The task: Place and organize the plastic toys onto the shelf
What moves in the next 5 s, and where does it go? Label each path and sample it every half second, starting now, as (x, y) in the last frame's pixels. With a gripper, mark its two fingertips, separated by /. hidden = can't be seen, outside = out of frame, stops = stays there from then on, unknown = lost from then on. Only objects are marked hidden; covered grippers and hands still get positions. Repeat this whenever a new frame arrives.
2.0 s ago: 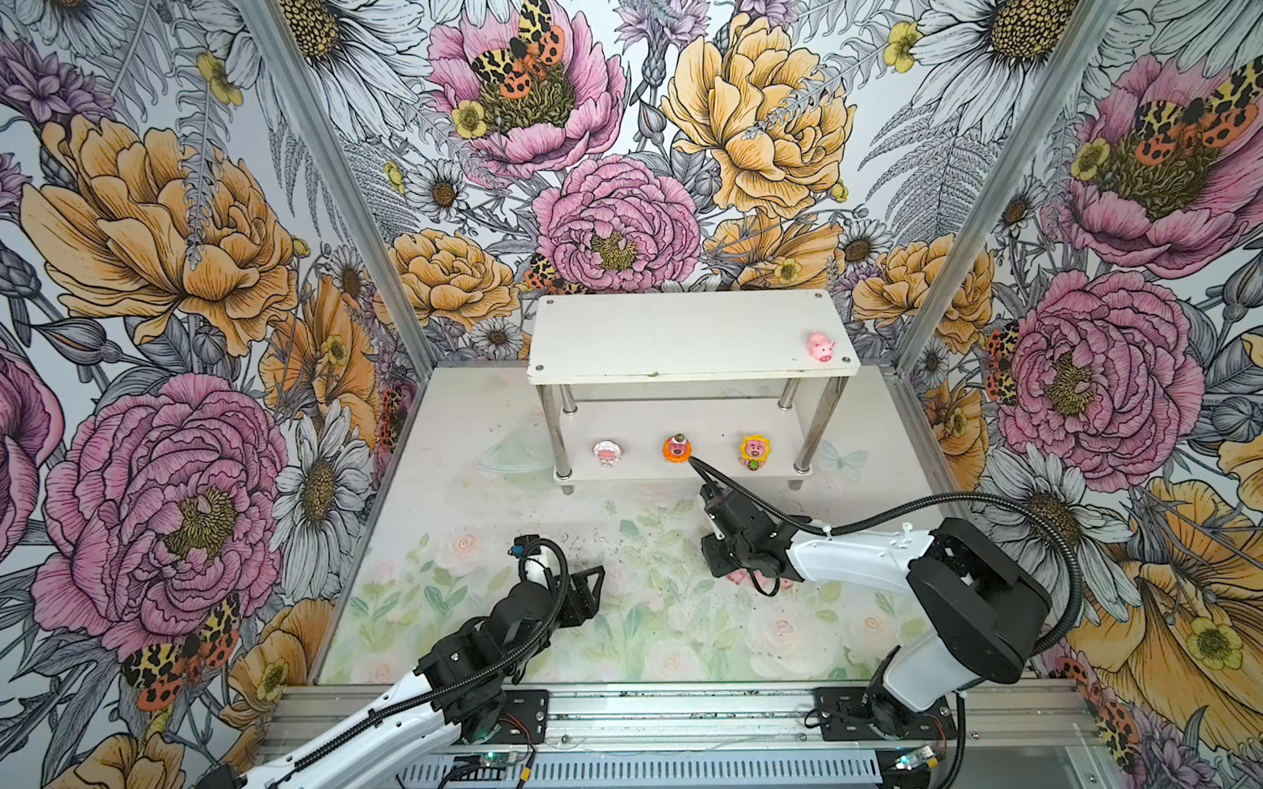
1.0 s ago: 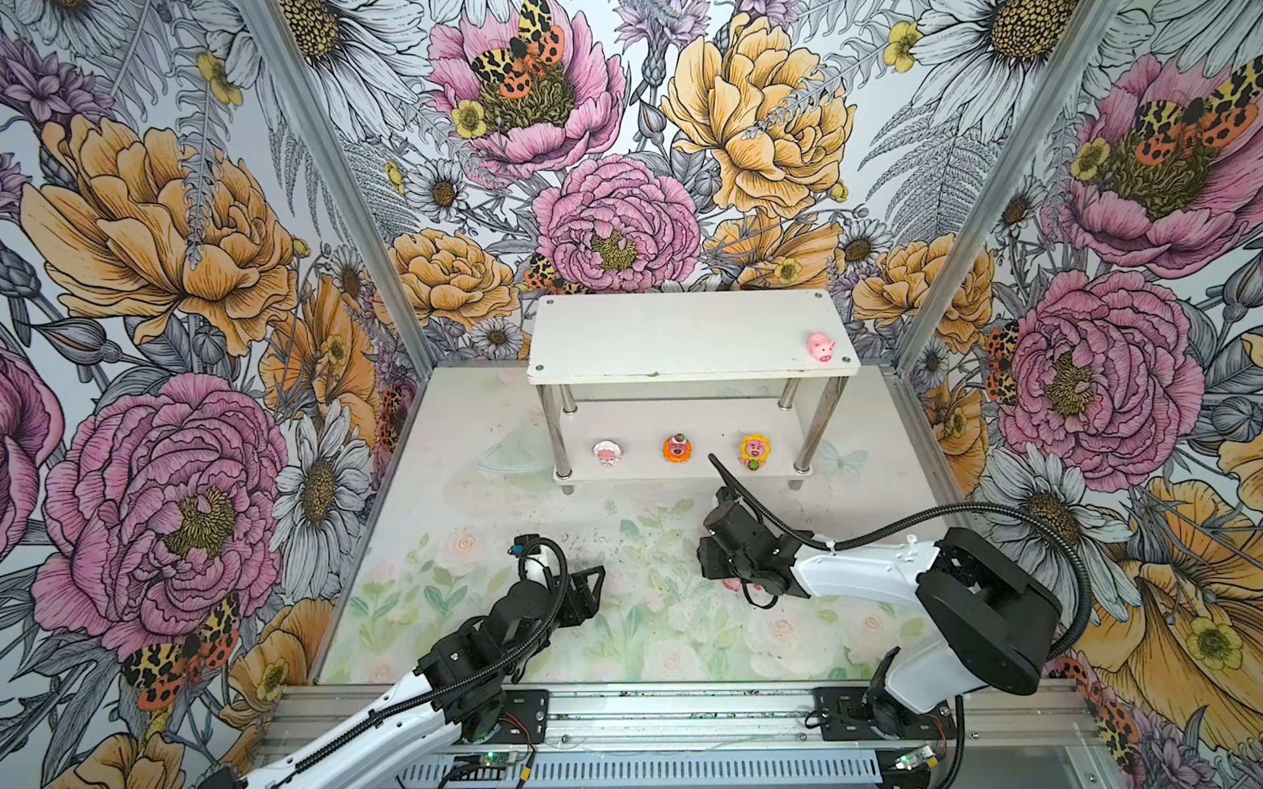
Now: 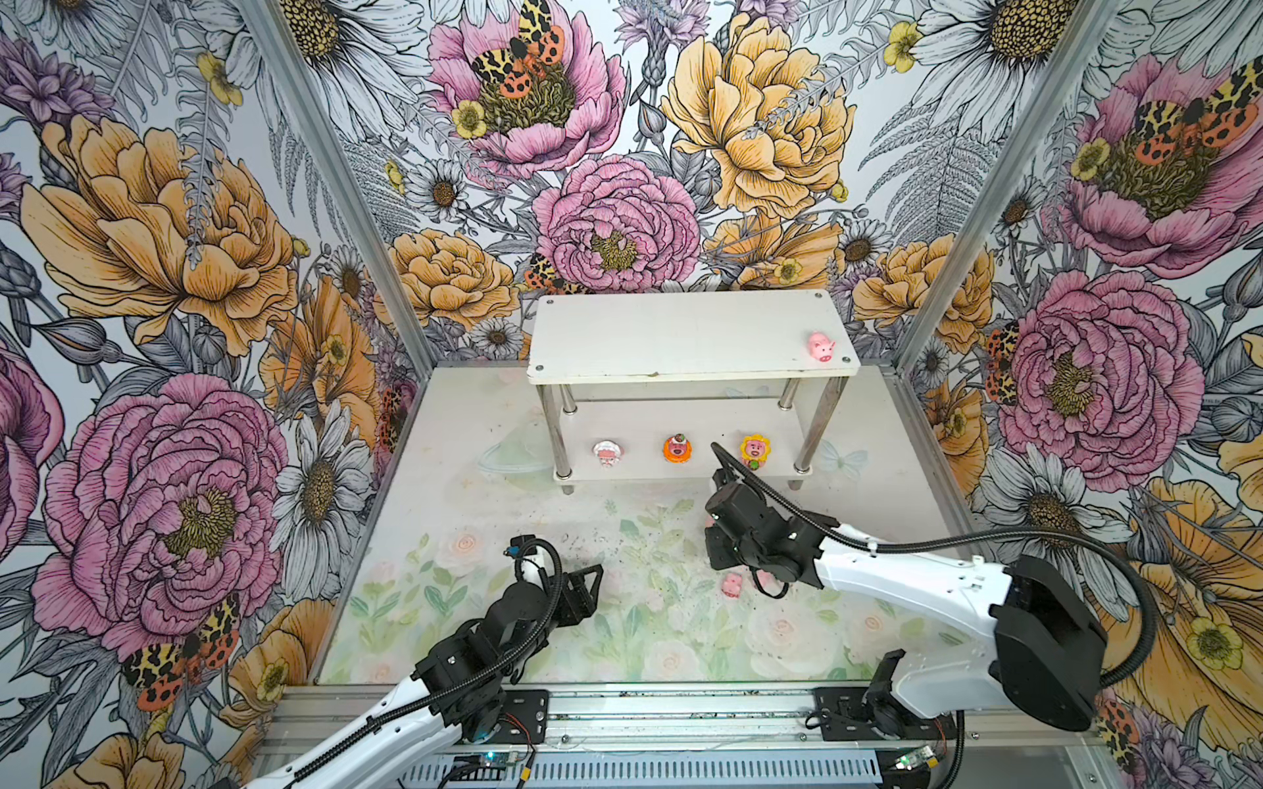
robot's right gripper: (713, 537)/(719, 535) (769, 395)/(774, 394) (763, 357)/(768, 357) (755, 360)/(768, 358) (747, 356)/(772, 352) (751, 354)/(784, 349) (773, 486)/(801, 478) (754, 581)/(755, 581) (732, 589)/(733, 588) (663, 569)/(664, 569) (669, 587)/(700, 578)

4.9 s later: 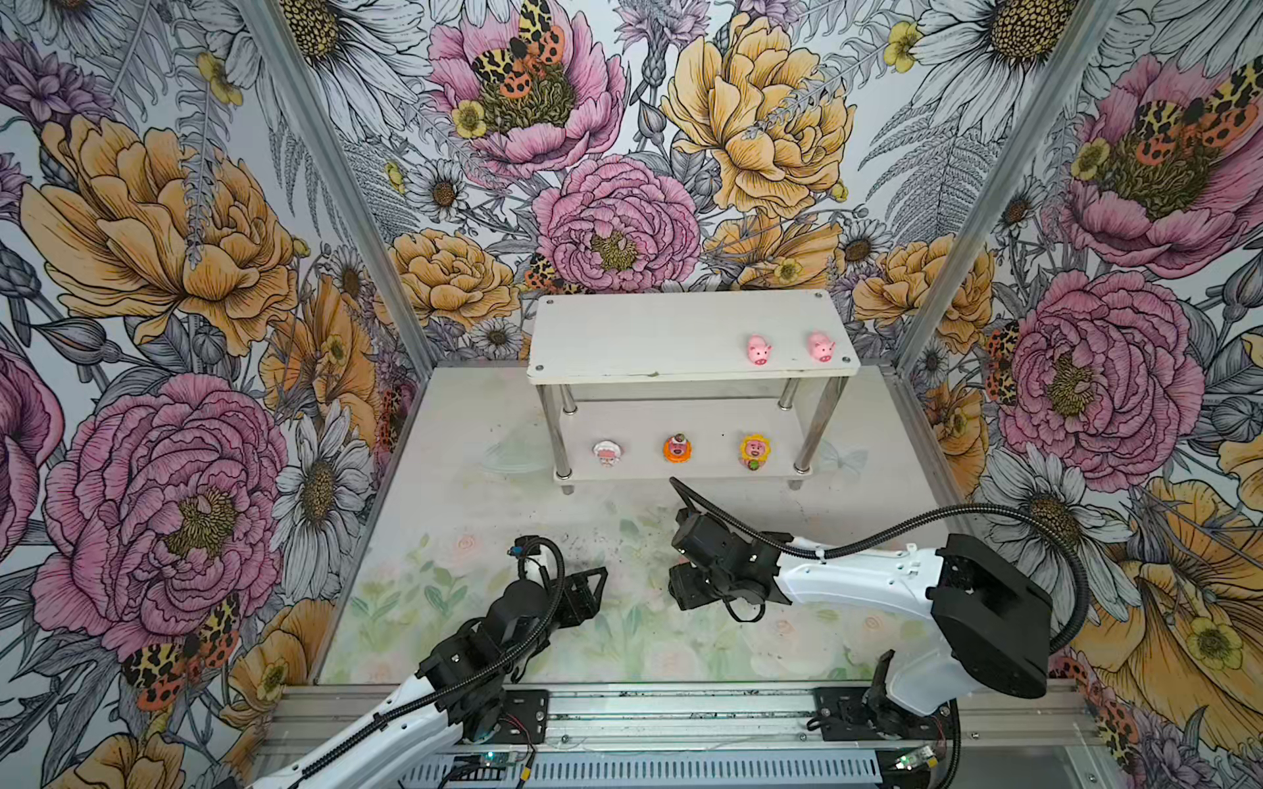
robot's left gripper: (572, 579)/(605, 572) (572, 577)/(604, 570) (571, 576)/(604, 568) (572, 573)/(603, 566) (571, 573)/(603, 566) (571, 573)/(603, 566) (571, 573)/(603, 566) (571, 573)/(603, 566) (571, 573)/(603, 566) (571, 577)/(607, 571) (587, 592)/(629, 596)
robot's right gripper: (671, 589)/(699, 580) (659, 567)/(685, 561) (669, 553)/(676, 552) (677, 510)/(680, 509) (714, 337)/(717, 336) (694, 360)/(697, 360) (699, 351)/(703, 351) (692, 349)/(705, 347) (685, 352)/(713, 348) (721, 397)/(756, 386) (777, 565)/(803, 559)

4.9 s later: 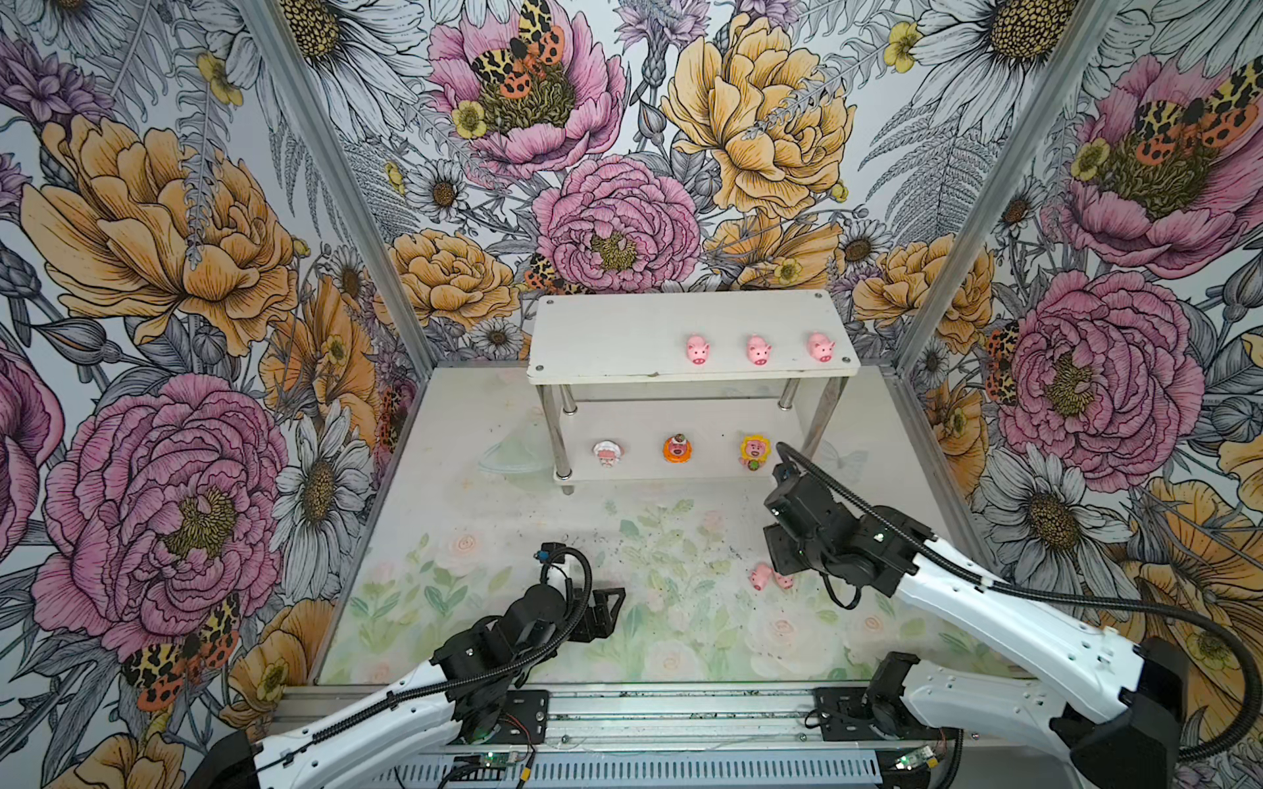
pink toy pig: (760, 576) hidden hidden (673, 566) (676, 574) (674, 576) hidden hidden hidden hidden hidden
robot's left gripper: (583, 592)/(623, 593) (597, 588)/(641, 592) (599, 579)/(643, 581) (589, 578)/(633, 578) (581, 580)/(624, 578) (590, 587)/(634, 587) (661, 583)/(689, 588) (658, 582)/(685, 584) (661, 567)/(672, 567) (639, 443)/(655, 446) (635, 370)/(650, 373)
robot's right gripper: (770, 542)/(801, 534) (749, 566)/(771, 564) (744, 567)/(746, 567) (664, 552)/(666, 552) (673, 569)/(680, 570) (698, 563)/(716, 564) (750, 550)/(771, 550) (758, 553)/(780, 552) (772, 552)/(794, 552) stops

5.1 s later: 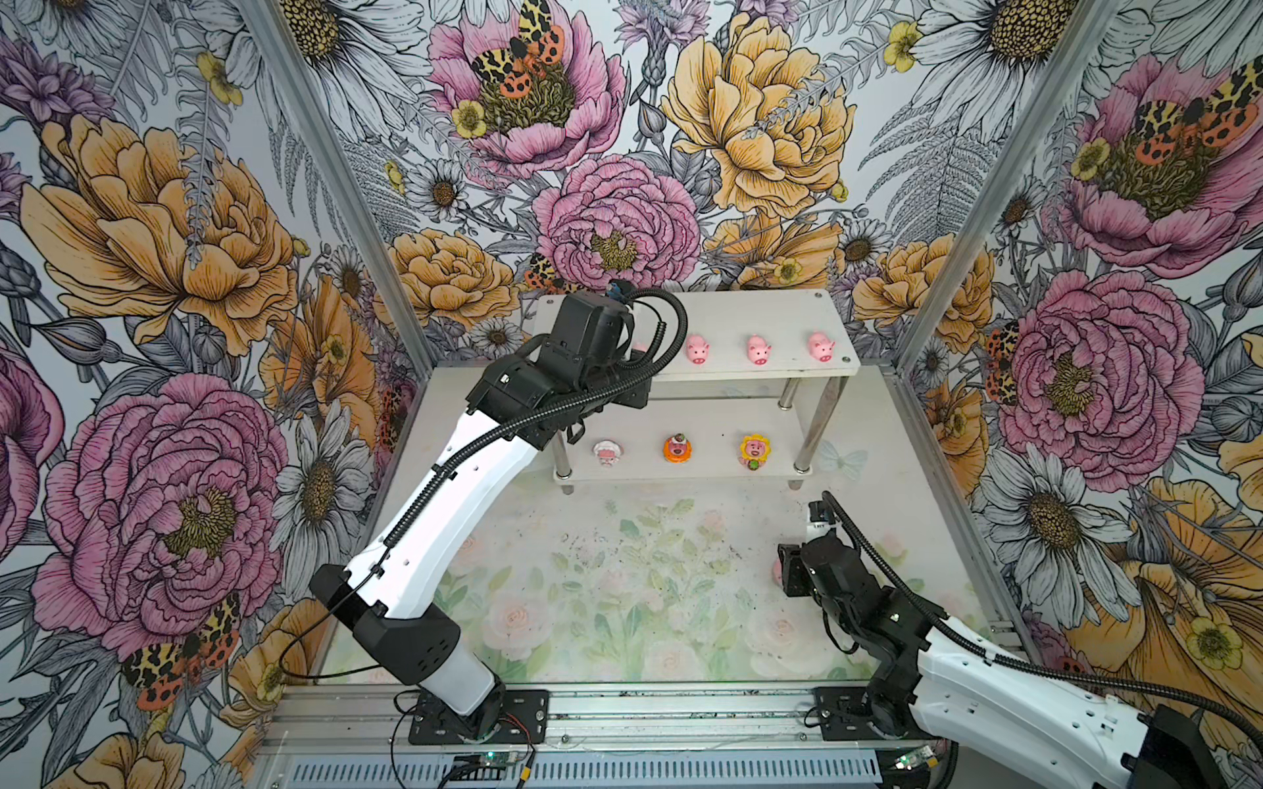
pink toy pig: (783, 574) (783, 574) (783, 574) (783, 574) (783, 574) (783, 574) (783, 574) hidden hidden hidden (695, 570)
robot's left gripper: (632, 364)/(647, 367) (634, 356)/(649, 358) (625, 353)/(651, 357) (619, 346)/(657, 353) (630, 346)/(657, 351) (629, 345)/(658, 351) (608, 333)/(645, 341) (544, 392)/(586, 399) (580, 485)/(610, 492) (601, 543)/(636, 550) (650, 569)/(691, 578)
robot's right gripper: (780, 549)/(802, 548) (782, 550)/(805, 550) (784, 551)/(806, 551) (782, 552)/(804, 552) (780, 553)/(803, 553) (781, 552)/(803, 552) (782, 560)/(816, 562) (768, 570)/(799, 572) (731, 573)/(745, 573) (686, 564)/(712, 566) (766, 517)/(793, 524)

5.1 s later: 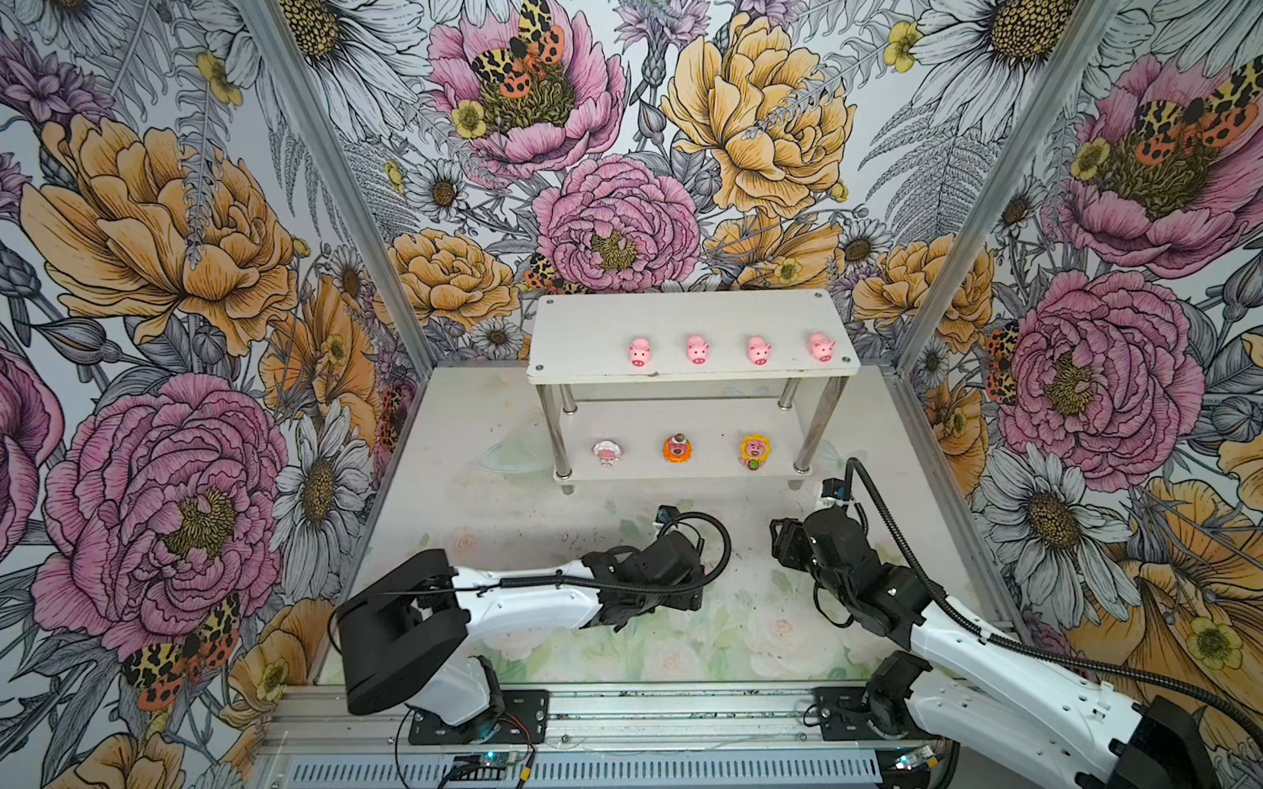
robot's left gripper: (663, 570)/(704, 579) (699, 570)/(729, 573) (705, 567)/(716, 568) (640, 498)/(655, 499) (550, 380)/(567, 379) (569, 354)/(584, 355) (570, 355)/(585, 355) (567, 351)/(583, 352) (550, 348)/(596, 350) (485, 393)/(556, 396) (465, 492)/(528, 487)
robot's right gripper: (772, 525)/(800, 533) (774, 541)/(803, 546) (781, 546)/(809, 550) (777, 550)/(804, 554) (773, 552)/(798, 555) (774, 556)/(799, 559) (775, 556)/(799, 560) (773, 556)/(797, 560) (772, 555)/(797, 559) (794, 518)/(828, 521) (838, 485)/(898, 492)

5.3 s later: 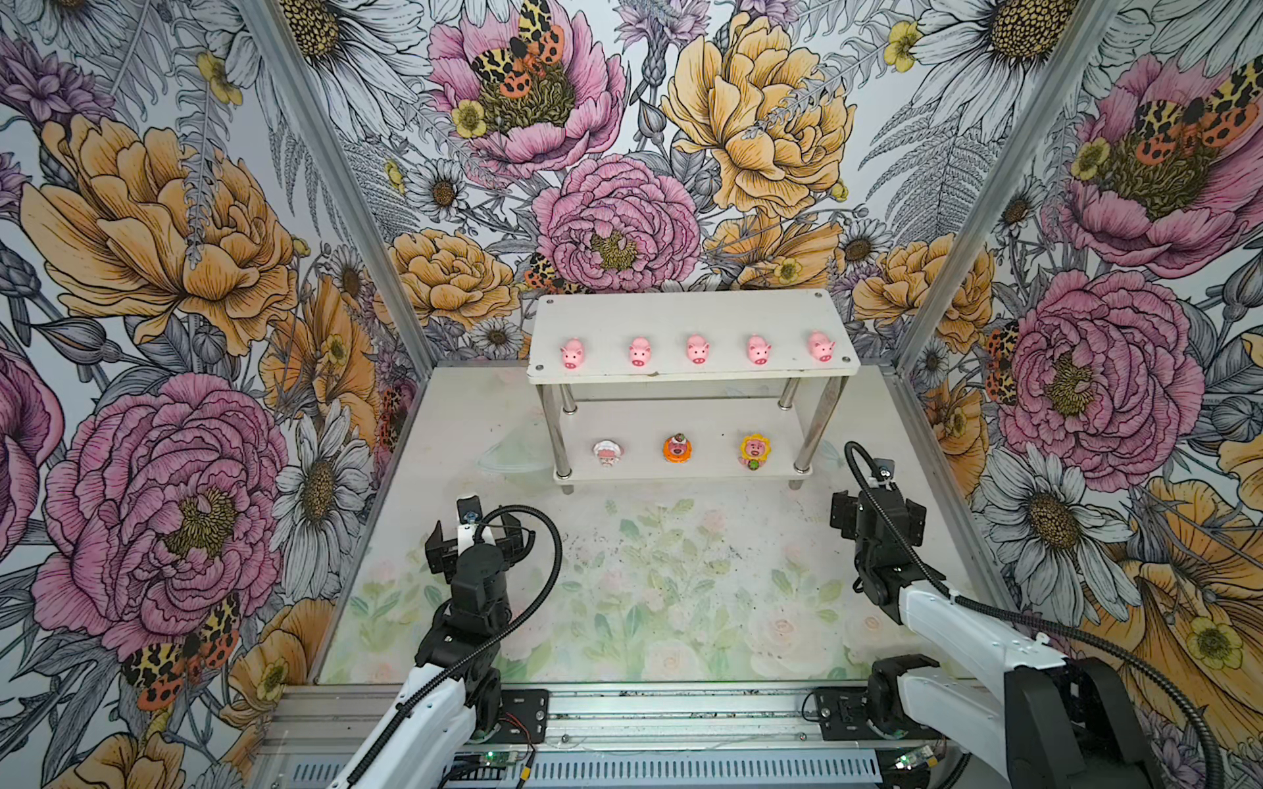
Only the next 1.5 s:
robot's left gripper: (441, 523)/(499, 509) (444, 499)/(497, 484) (467, 461)/(517, 454) (466, 456)/(516, 448)
robot's right gripper: (847, 494)/(903, 503) (849, 465)/(902, 476) (849, 462)/(899, 474) (822, 460)/(870, 464)

